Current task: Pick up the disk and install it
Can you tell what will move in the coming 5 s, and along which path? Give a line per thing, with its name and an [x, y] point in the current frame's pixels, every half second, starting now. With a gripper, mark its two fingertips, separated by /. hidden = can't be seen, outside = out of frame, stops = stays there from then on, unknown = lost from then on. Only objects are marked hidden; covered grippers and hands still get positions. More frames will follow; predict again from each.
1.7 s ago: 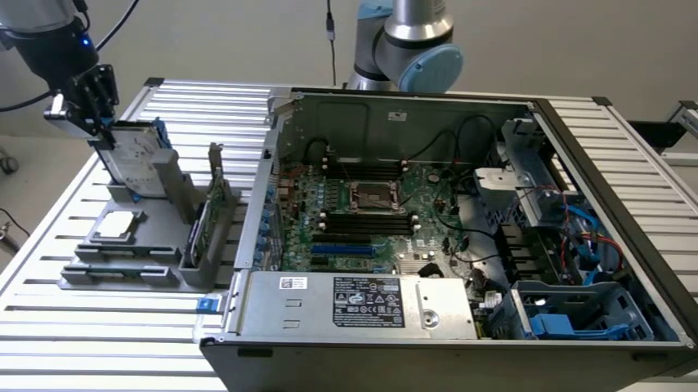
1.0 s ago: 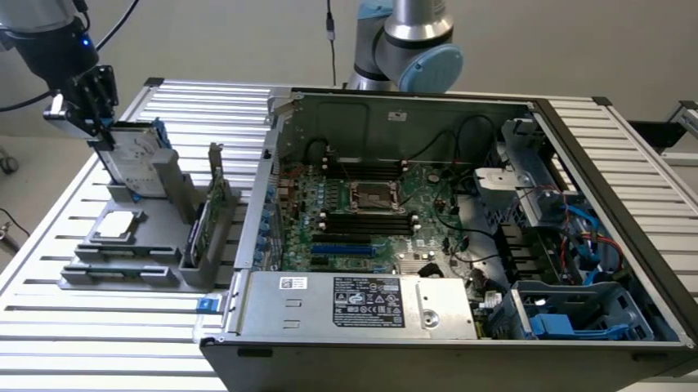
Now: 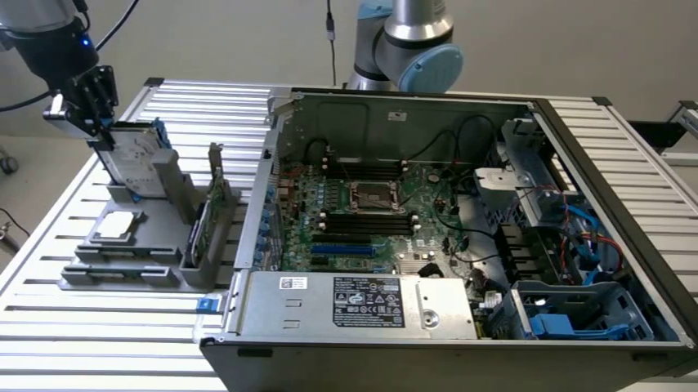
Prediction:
hard disk in blue caddy: [141, 162] [141, 162] [141, 162] [141, 162] [141, 162] [140, 161] [138, 158] [133, 150] [129, 142] [123, 131] [123, 118]
gripper: [116, 143]/[110, 152] [116, 143]/[110, 152] [116, 143]/[110, 152] [116, 143]/[110, 152] [116, 143]/[110, 152] [116, 141]/[110, 151] [114, 139]/[108, 148] [111, 132]/[104, 142] [105, 122]/[98, 131] [98, 109]/[91, 118] [97, 96]/[89, 105]

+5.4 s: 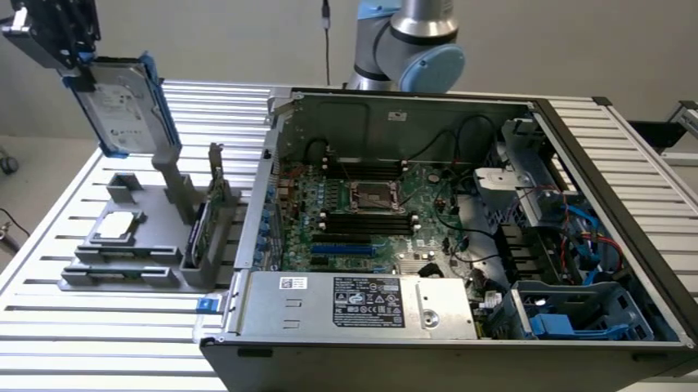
hard disk in blue caddy: [123, 108] [127, 94] [130, 79] [133, 65] [144, 58] [154, 52] [165, 45] [178, 47] [197, 49] [216, 51] [236, 53]
gripper: [99, 85]/[92, 94] [102, 71]/[94, 80] [105, 55]/[97, 64] [108, 39]/[100, 48] [111, 21]/[102, 30] [118, 11]/[110, 20] [133, 12]/[126, 21] [151, 15]/[144, 24] [169, 17]/[162, 27] [188, 20]/[182, 30] [207, 23]/[203, 34]

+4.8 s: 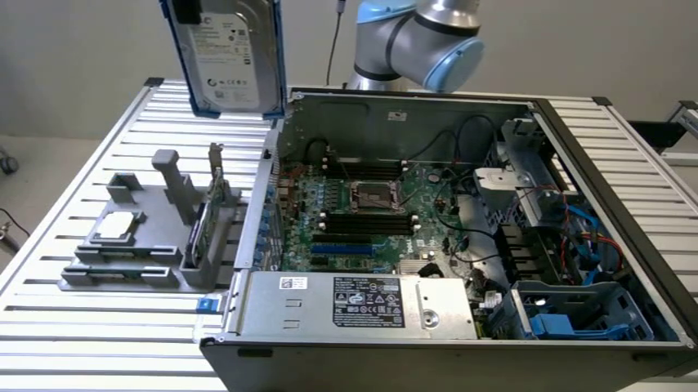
hard disk in blue caddy: [228, 52] [248, 55] [267, 57] [287, 59] [306, 62] [325, 65] [342, 68] [357, 72] [370, 76] [384, 81] [400, 86]
gripper: [200, 22]/[195, 32] [219, 25]/[215, 36] [239, 28]/[236, 39] [259, 31]/[256, 42] [277, 34]/[276, 46] [295, 37]/[294, 50] [313, 41]/[313, 54] [328, 45]/[329, 58] [340, 50]/[341, 64] [353, 56]/[354, 70] [366, 62]/[368, 77]

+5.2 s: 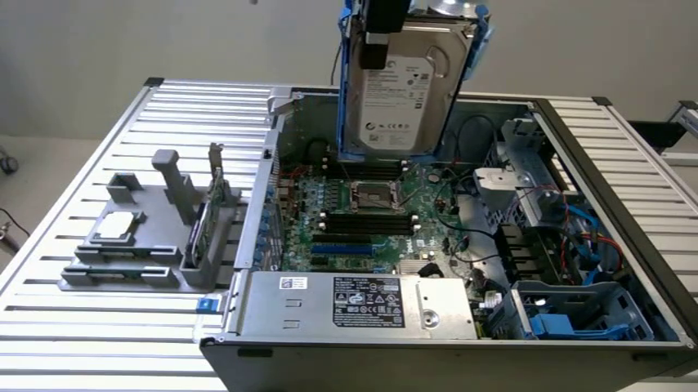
hard disk in blue caddy: [406, 88] [421, 94] [437, 100] [454, 107] [470, 114] [487, 122] [505, 131] [521, 141] [538, 151] [554, 161] [569, 171]
gripper: [372, 65]/[374, 80] [386, 71]/[389, 87] [401, 78]/[405, 94] [417, 85]/[421, 102] [433, 92]/[438, 110] [449, 100]/[456, 118] [465, 108]/[473, 128] [481, 117]/[489, 138] [496, 127]/[505, 149] [511, 139]/[521, 162] [526, 150]/[538, 175]

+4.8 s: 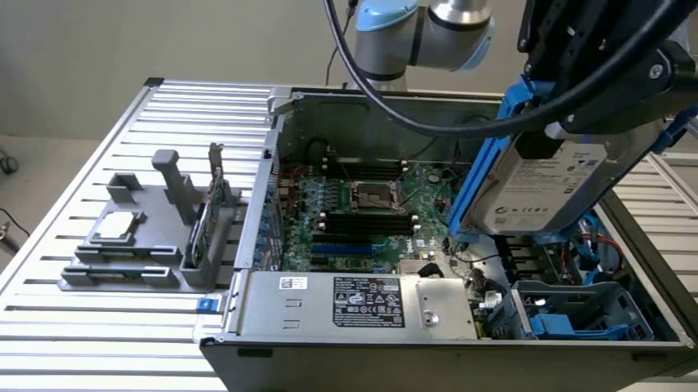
hard disk in blue caddy: [564, 167] [576, 178] [589, 189] [601, 203] [615, 217] [631, 231] [639, 242] [633, 249] [635, 255] stops
gripper: [520, 146]/[531, 170] [535, 158]/[547, 183] [550, 169]/[563, 196] [563, 181]/[576, 210] [577, 197]/[592, 227] [603, 208]/[619, 238] [616, 218]/[632, 248] [610, 226]/[625, 255] [612, 233]/[626, 262] stops

